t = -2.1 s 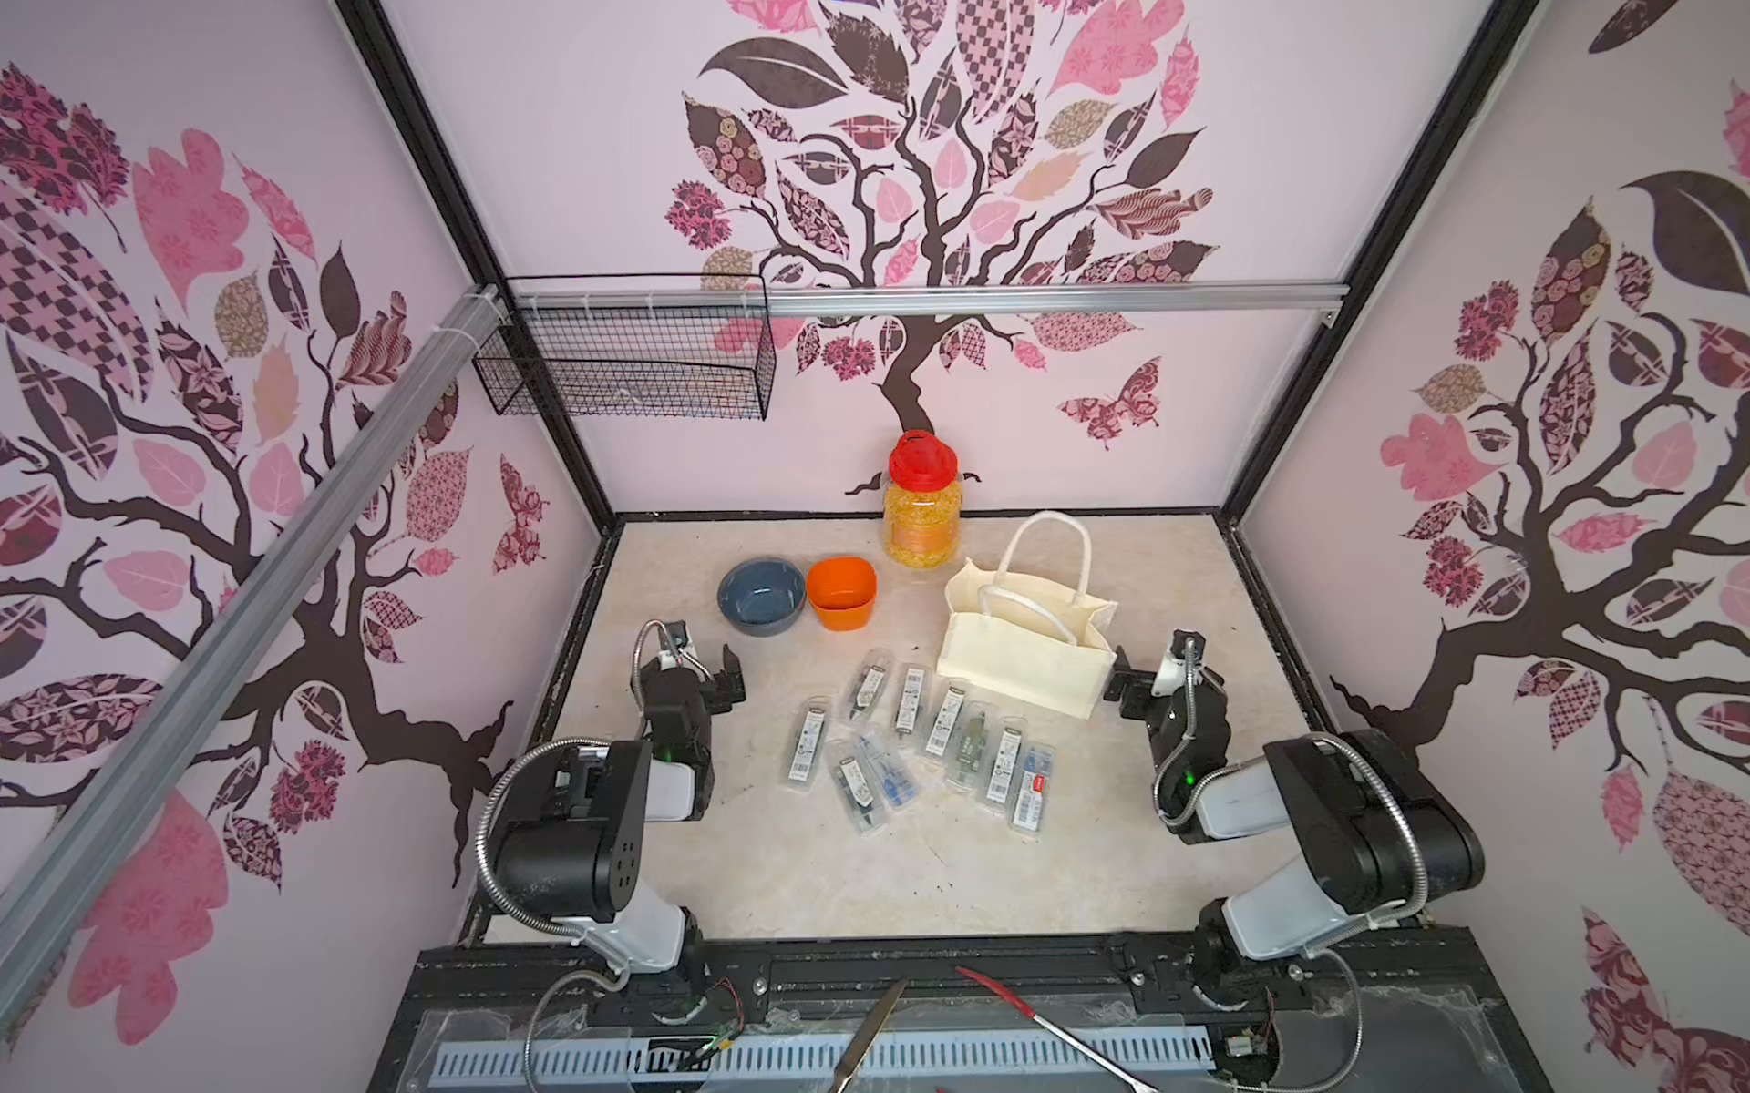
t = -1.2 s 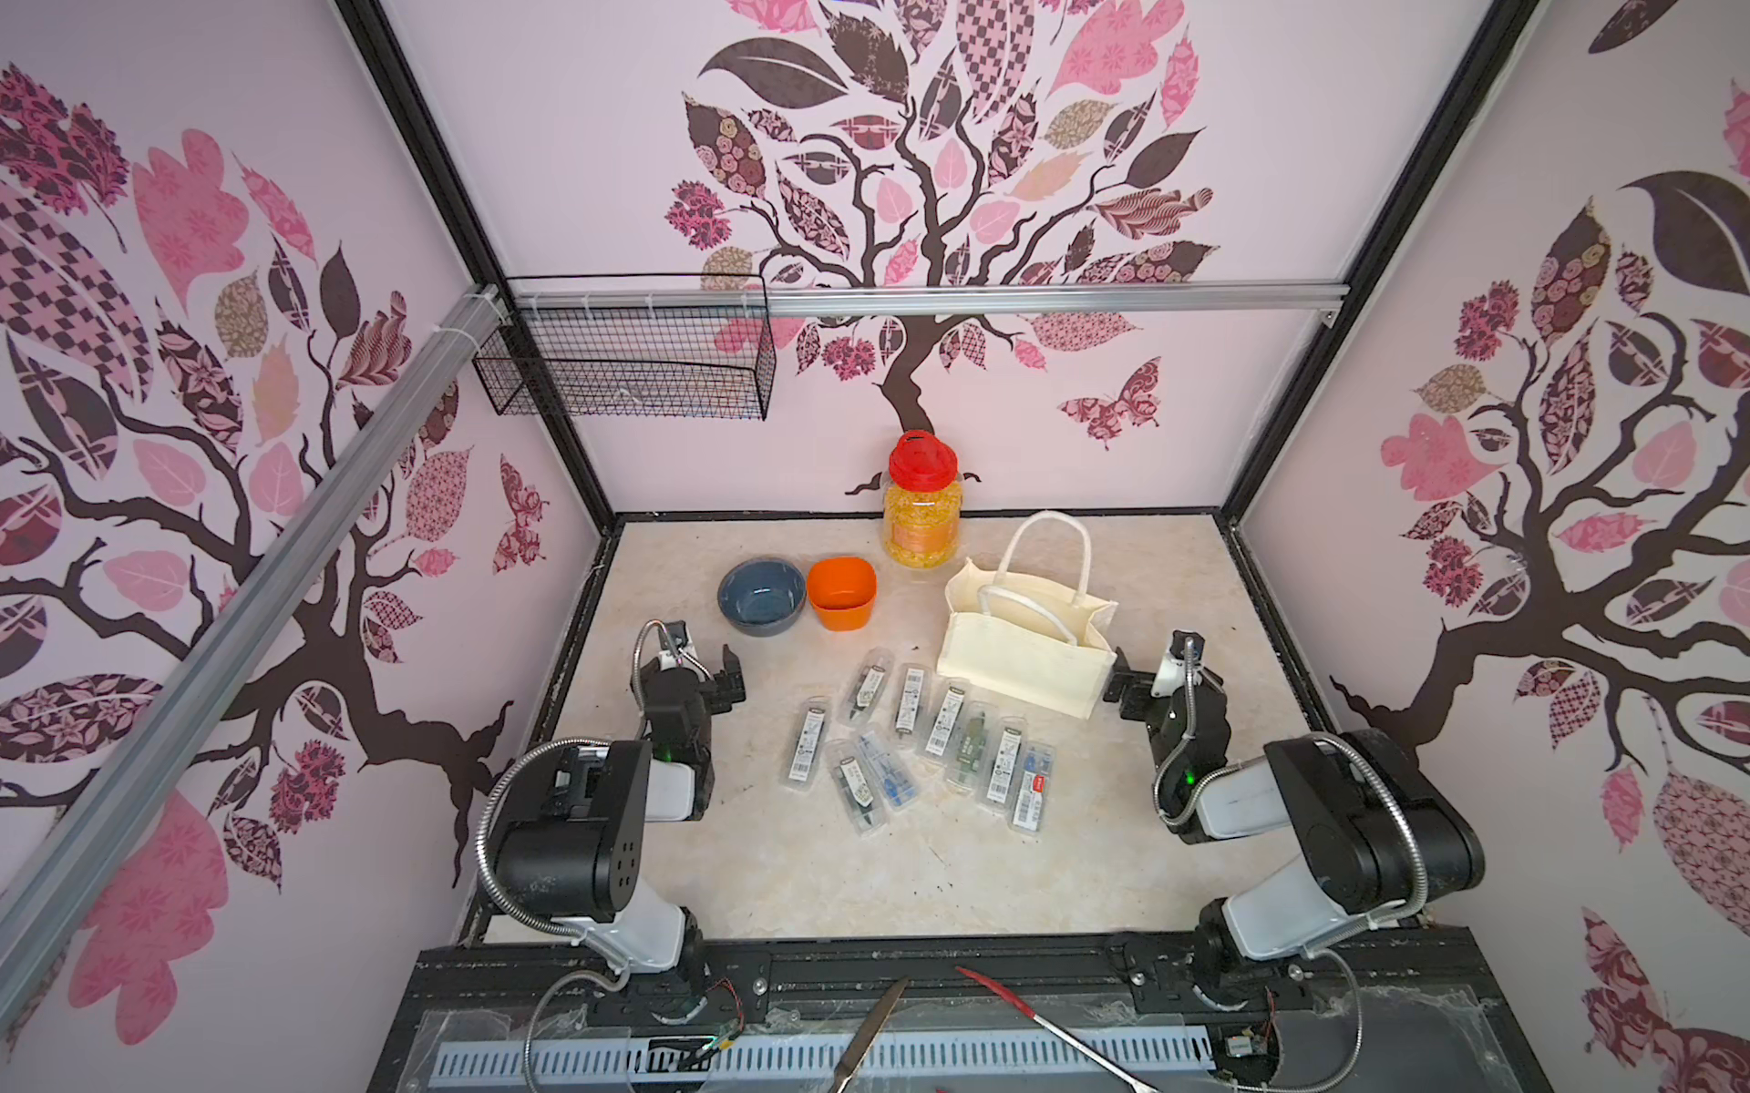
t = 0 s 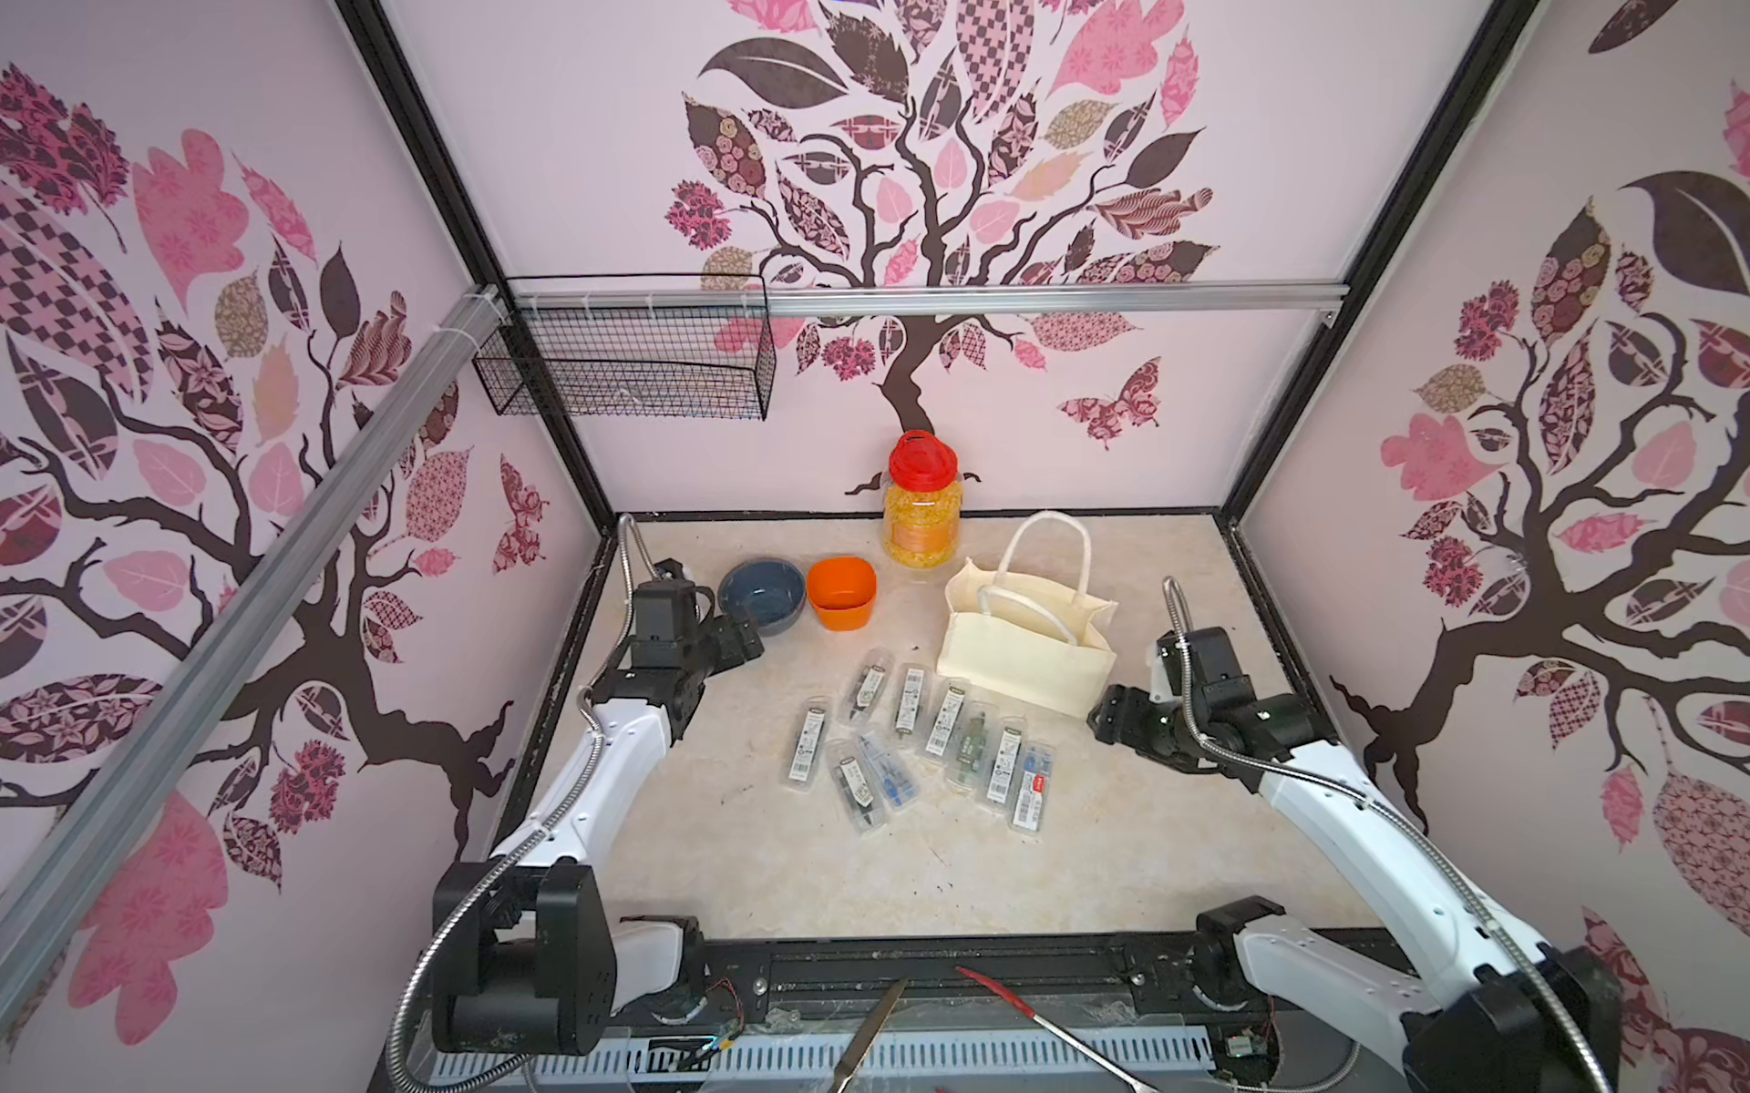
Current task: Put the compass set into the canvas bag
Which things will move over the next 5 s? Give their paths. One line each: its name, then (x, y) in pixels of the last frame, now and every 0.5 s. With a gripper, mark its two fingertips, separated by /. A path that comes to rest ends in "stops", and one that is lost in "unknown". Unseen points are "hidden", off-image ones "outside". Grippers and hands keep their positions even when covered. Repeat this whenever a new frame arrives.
robot's right gripper: (1090, 718)/(1139, 738) (1065, 765)/(1112, 785) (1038, 762)/(1087, 776) (1027, 760)/(1075, 769) (1022, 757)/(1071, 763) (1022, 756)/(1073, 760) (1035, 764)/(1088, 767) (1034, 771)/(1083, 774) (1039, 774)/(1080, 776) (1031, 774)/(1085, 778) (1041, 789)/(1086, 794)

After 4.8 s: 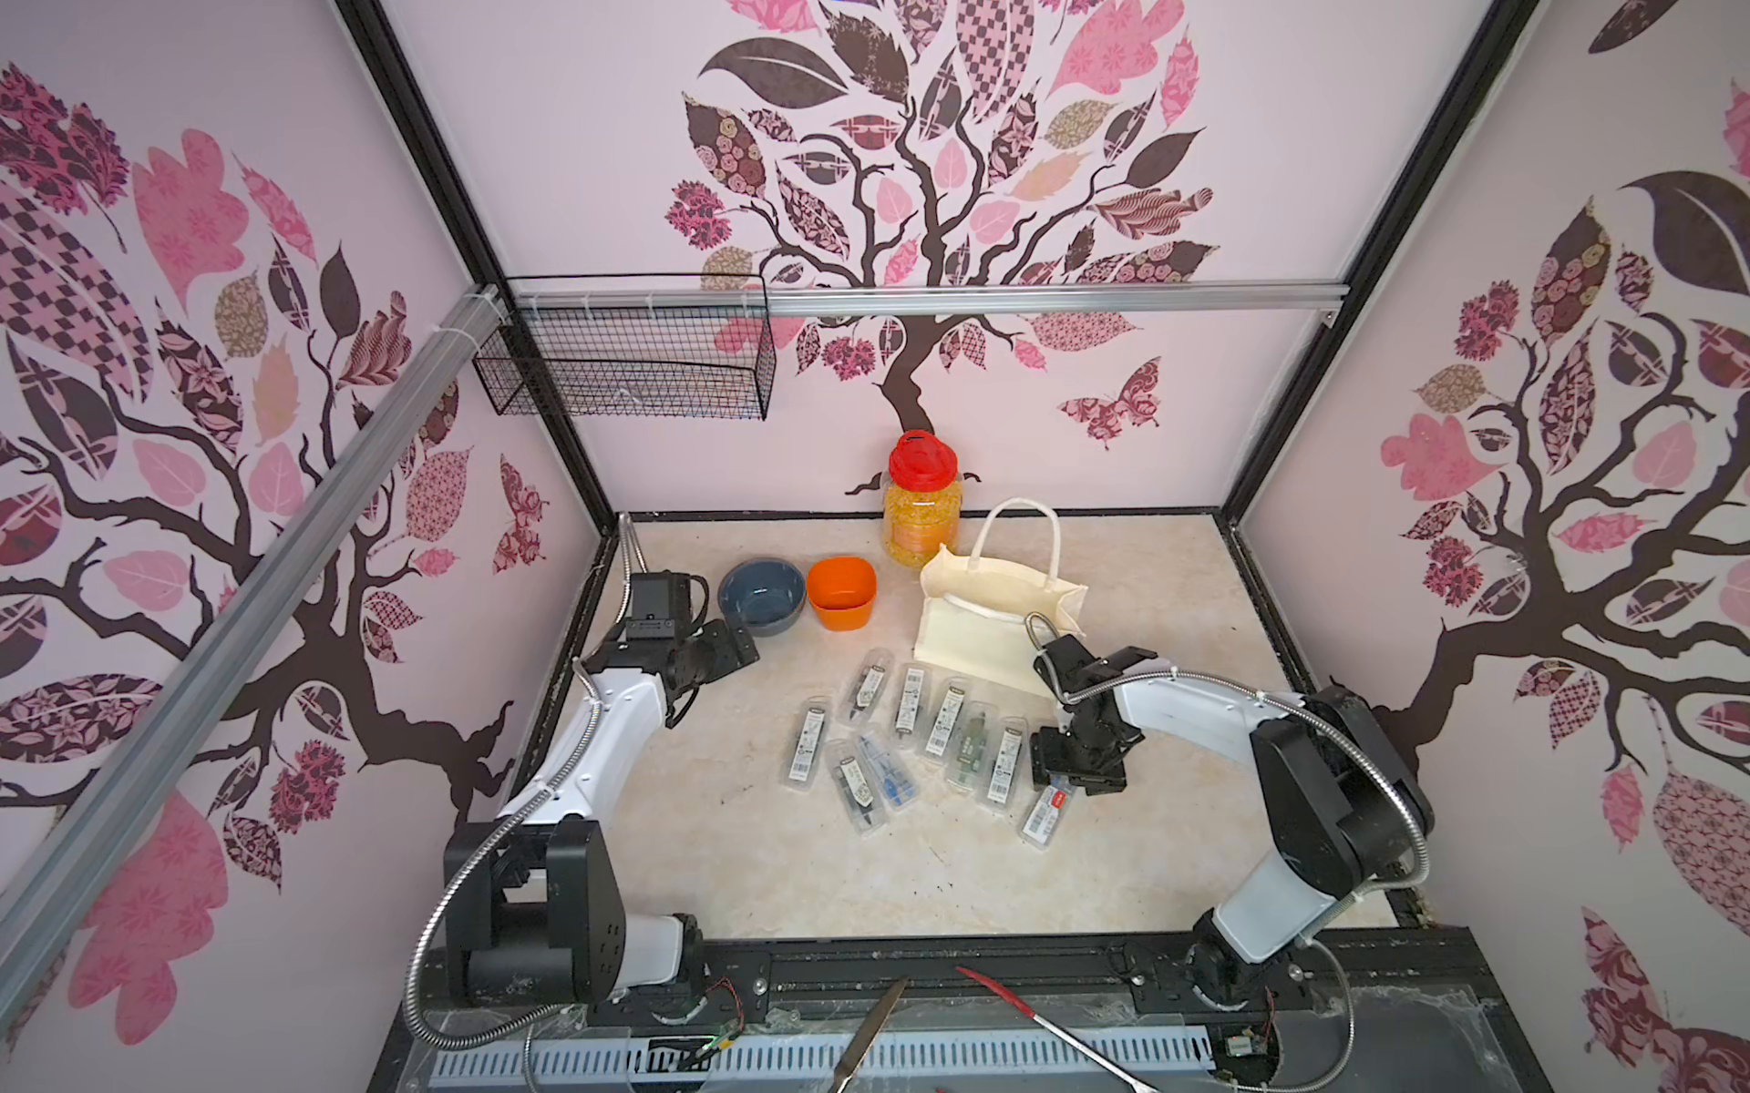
compass set with red and blue parts: (1050, 803) (1064, 806) (1098, 776) (1105, 761) (1105, 757) (1106, 757) (1109, 729) (1119, 589) (1068, 534) (1016, 544) (1001, 566)
robot's left gripper: (695, 668)/(750, 641) (694, 668)/(750, 641) (693, 667)/(749, 640) (692, 665)/(748, 639) (693, 665)/(749, 638) (695, 665)/(751, 638) (696, 665)/(752, 638) (700, 665)/(755, 638) (703, 665)/(757, 637) (708, 661)/(762, 635) (736, 654)/(787, 631)
robot's right gripper: (1036, 788)/(1085, 793) (1048, 785)/(1083, 788) (1080, 760)/(1113, 761) (1085, 726)/(1136, 727) (1092, 755)/(1134, 760) (1091, 761)/(1124, 766) (1097, 761)/(1126, 765) (1109, 612)/(1140, 613) (1042, 536)/(1068, 521) (996, 557)/(1012, 533) (993, 581)/(1005, 554)

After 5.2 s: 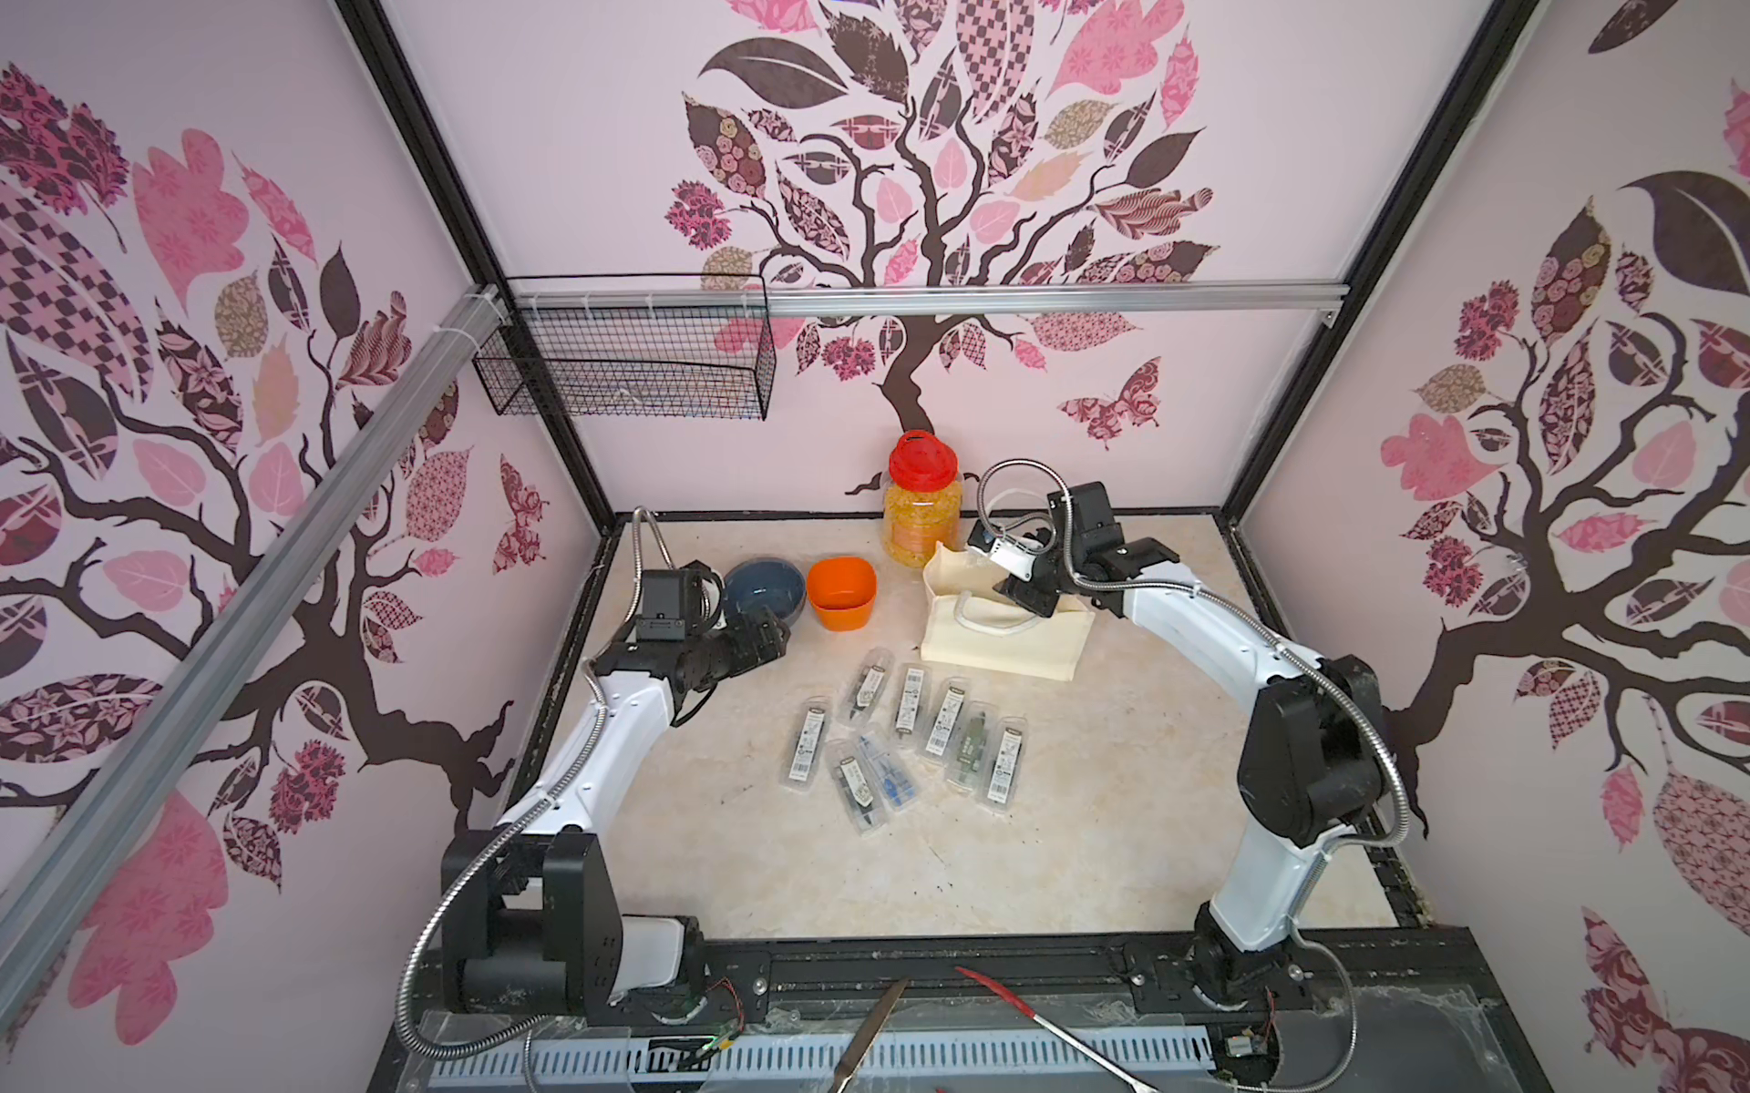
clear compass set with white label: (1003, 765) (1003, 765) (1003, 765) (1003, 765) (1003, 765) (1003, 765) (1003, 765) (1015, 772) (1036, 775) (1067, 768) (1070, 769)
robot's right gripper: (997, 589)/(1009, 560) (998, 583)/(1010, 556) (1037, 504)/(1074, 481) (1062, 662)/(1098, 672) (1022, 739)/(1064, 756) (1000, 742)/(1045, 757) (991, 751)/(1036, 762) (1002, 753)/(1041, 761) (1018, 751)/(1053, 755) (1038, 742)/(1081, 745) (1048, 757)/(1084, 759)

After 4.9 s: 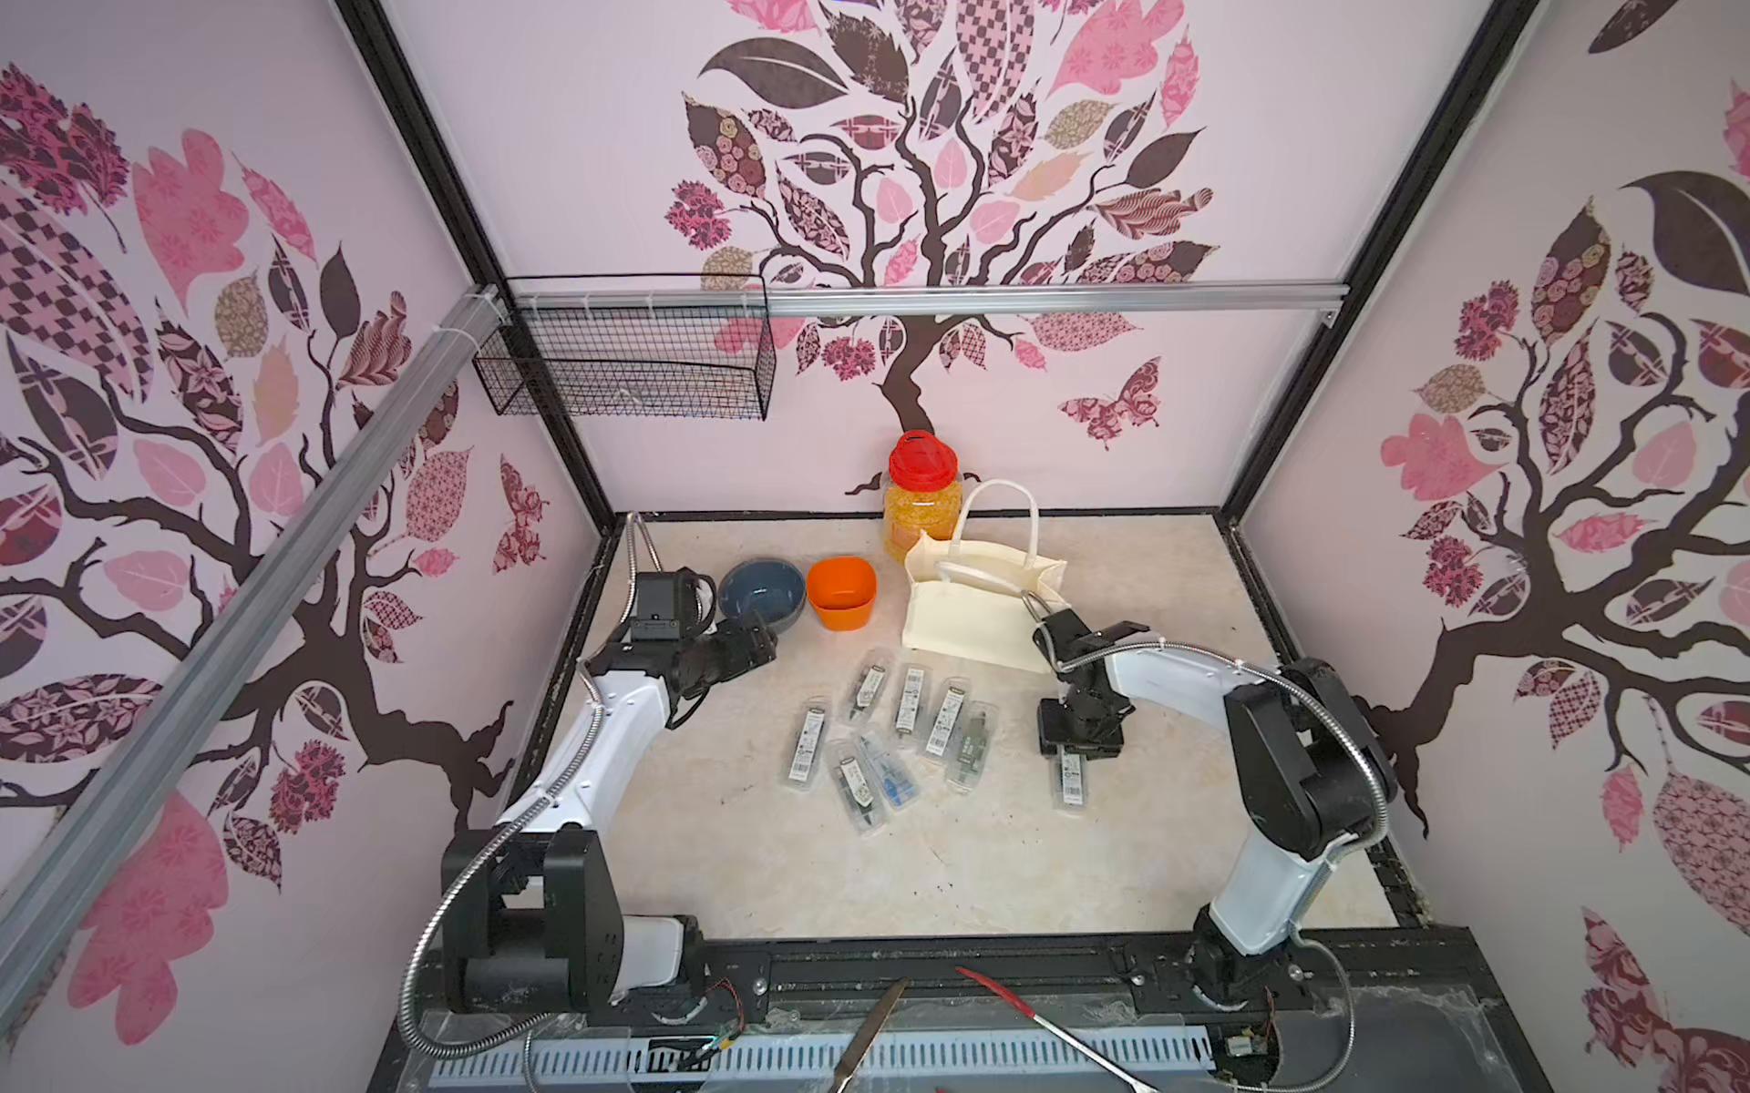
clear compass set with white label: (1069, 768) (1080, 740) (1084, 659) (1046, 536) (981, 533) (978, 536) (965, 551) (957, 571) hidden hidden hidden
robot's left gripper: (722, 663)/(774, 638) (722, 664)/(775, 638) (724, 665)/(776, 640) (726, 668)/(777, 642) (726, 673)/(778, 648) (725, 677)/(777, 651) (724, 678)/(776, 653) (724, 680)/(776, 655) (724, 684)/(776, 659) (741, 708)/(797, 694) (768, 736)/(818, 739)
robot's right gripper: (1046, 756)/(1085, 758) (1052, 750)/(1083, 751) (1072, 637)/(1104, 630) (1035, 496)/(1065, 479) (967, 550)/(987, 525) (967, 552)/(983, 525) (963, 576)/(976, 550) (956, 596)/(968, 571) (954, 599)/(971, 565) (958, 549)/(996, 502) (1022, 539)/(1080, 504)

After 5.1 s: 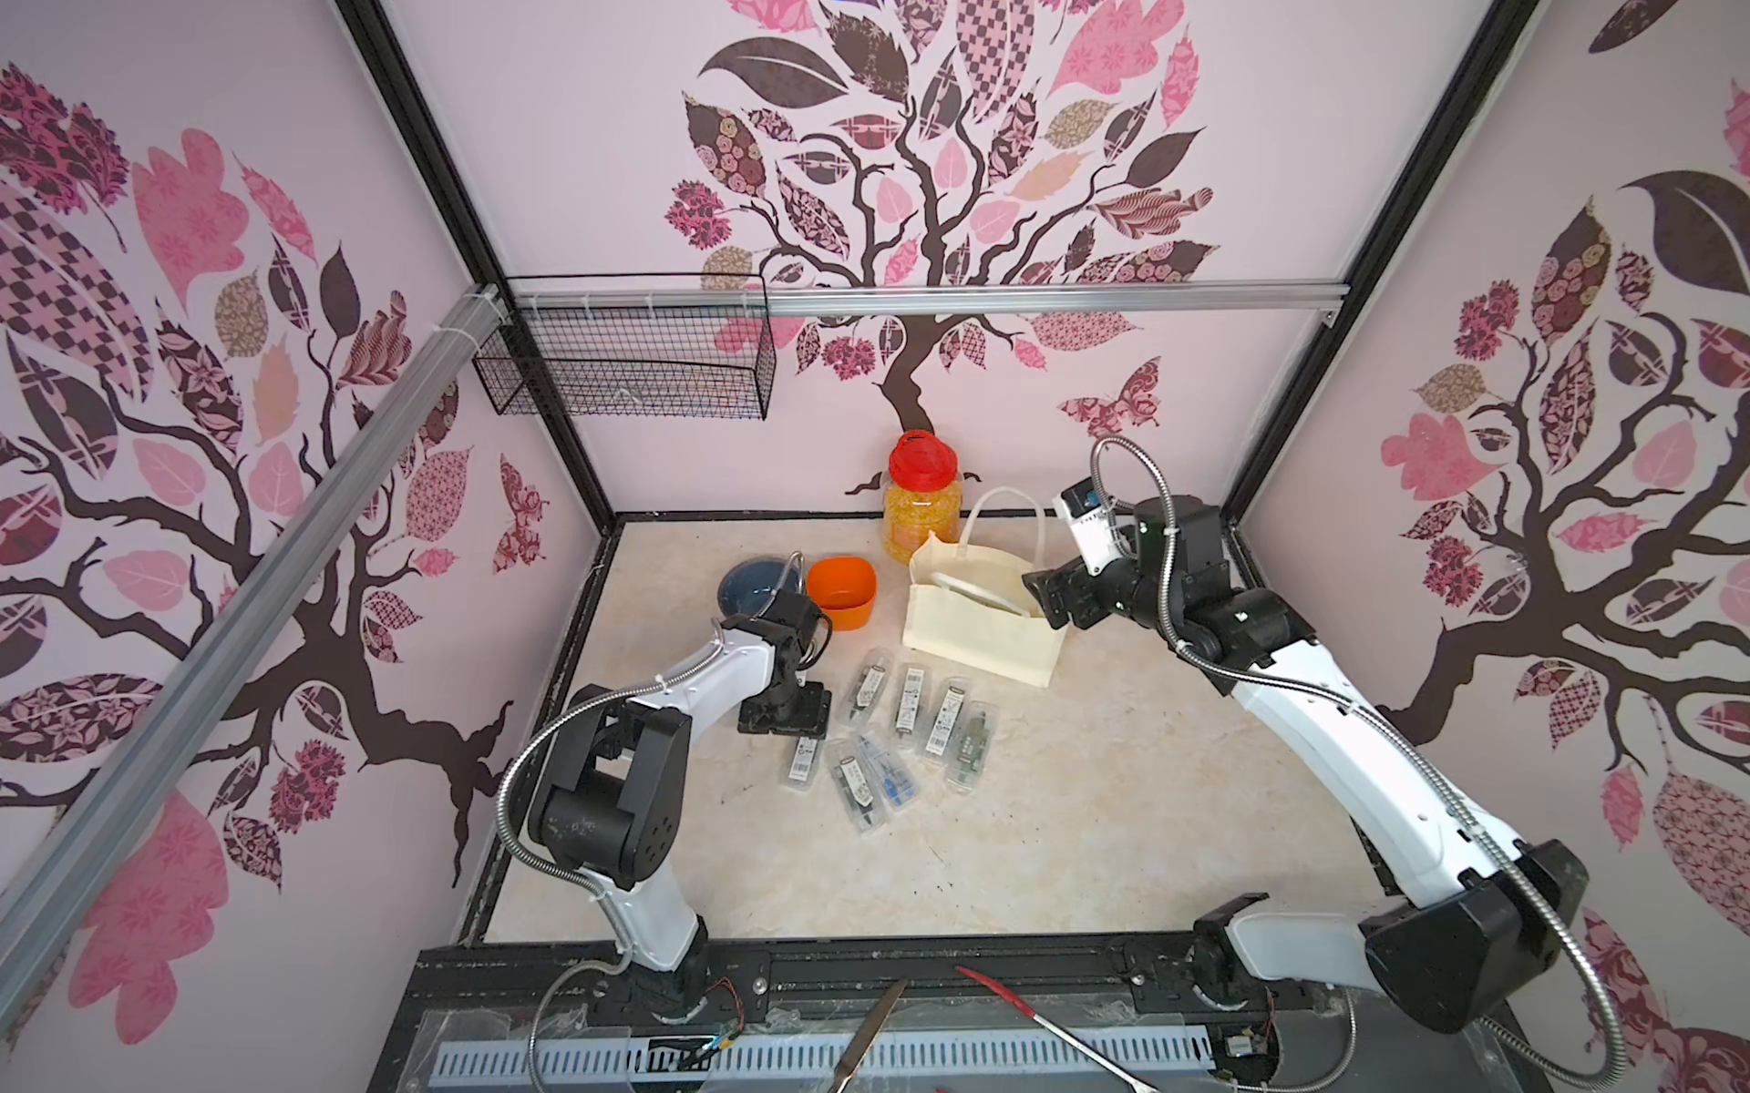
clear compass set with white label: (807, 743) (807, 743) (807, 743) (805, 745) (802, 746) (806, 723) (829, 657) (873, 576) (916, 508) (958, 539) (966, 558)
robot's left gripper: (770, 730)/(818, 734) (773, 731)/(819, 736) (776, 727)/(822, 731) (787, 743)/(827, 750) (791, 744)/(820, 749) (787, 736)/(815, 741) (813, 662)/(842, 663) (859, 552)/(886, 541) (908, 512)/(930, 496) (951, 545)/(971, 527) (963, 564)/(981, 544)
robot's right gripper: (1024, 579)/(1080, 546) (1038, 594)/(1098, 565) (1040, 590)/(1101, 561) (1042, 592)/(1103, 564) (1043, 598)/(1105, 570) (1046, 596)/(1108, 568) (1053, 588)/(1119, 564) (1054, 598)/(1120, 576) (1053, 592)/(1120, 571) (1052, 598)/(1118, 576) (1053, 608)/(1120, 586)

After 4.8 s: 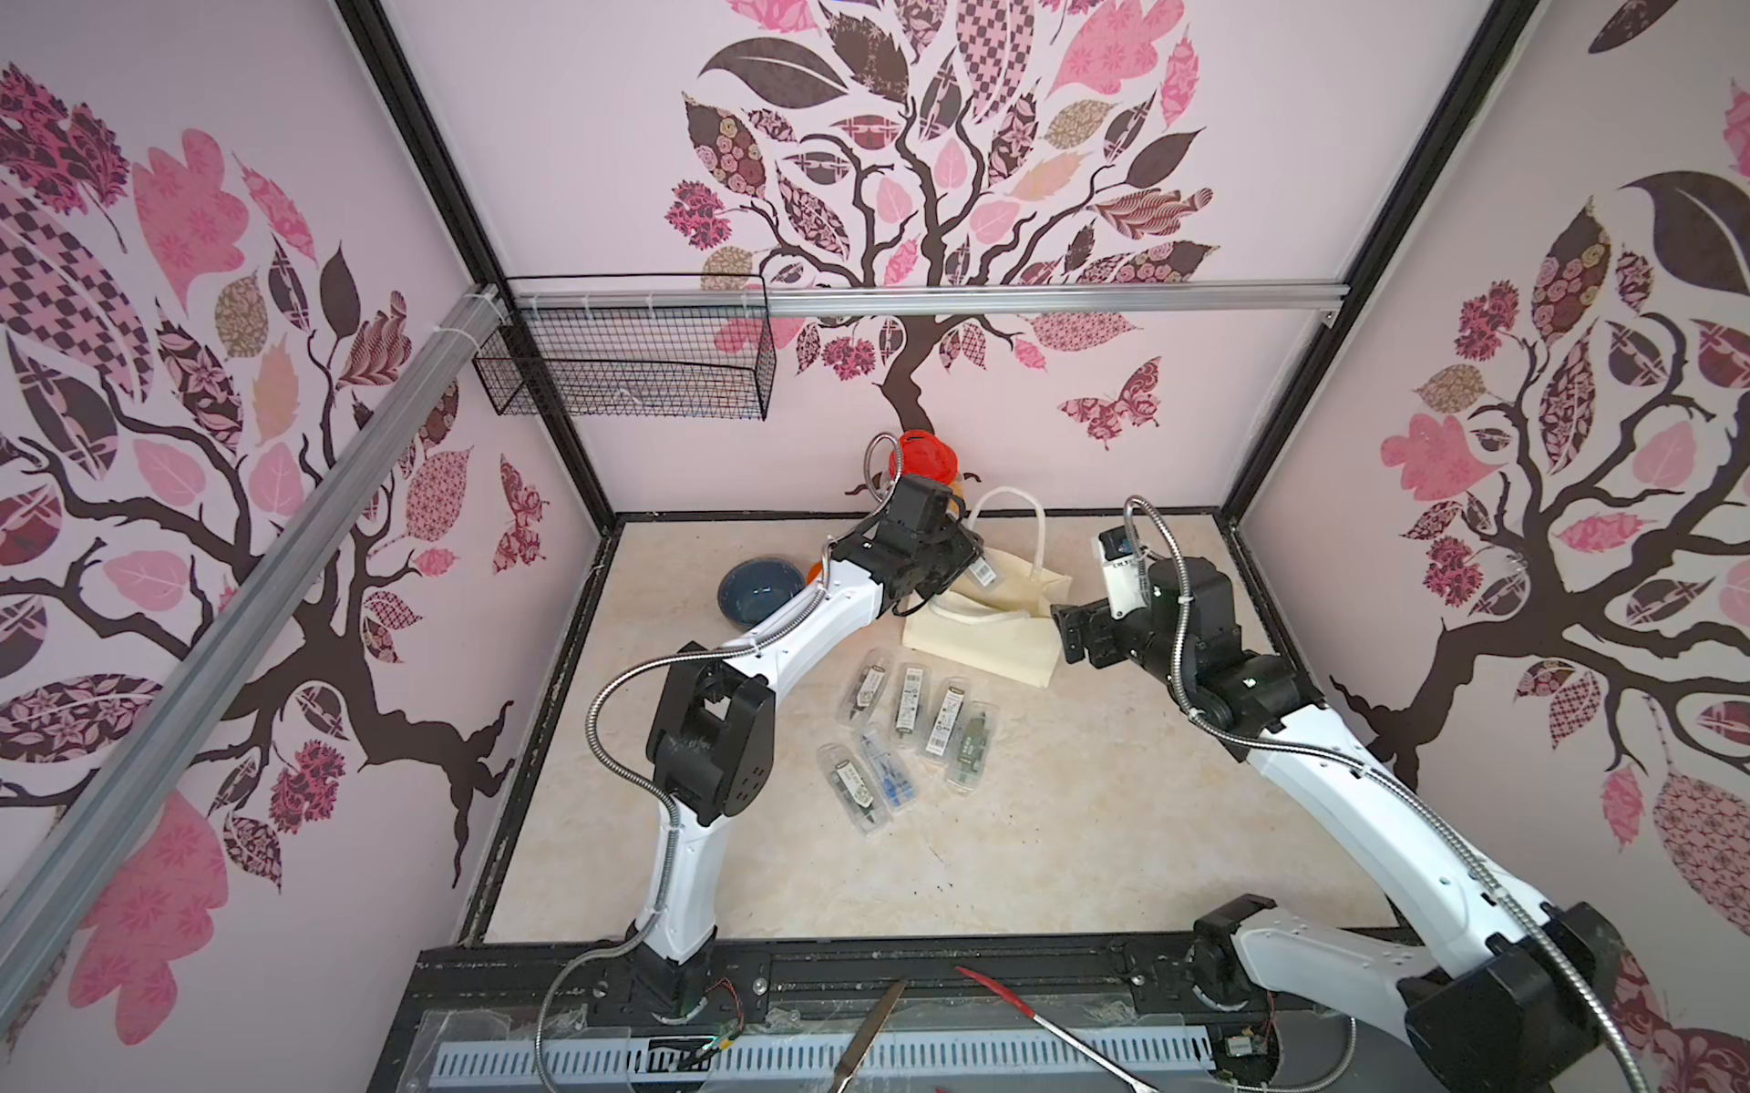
robot's left gripper: (957, 560)/(975, 541) (968, 582)/(985, 561) (967, 583)/(985, 557) (969, 585)/(987, 554) (957, 570)/(982, 542) (874, 479)/(909, 455) (762, 546)/(798, 521) (736, 608)/(770, 583) (716, 626)/(748, 598) stops
robot's right gripper: (1053, 609)/(1119, 586) (1054, 608)/(1120, 586) (1053, 608)/(1120, 586) (1053, 609)/(1120, 586) (1057, 606)/(1123, 587) (1037, 658)/(1087, 669) (993, 720)/(1046, 737) (965, 729)/(1022, 742) (962, 747)/(1016, 757) stops

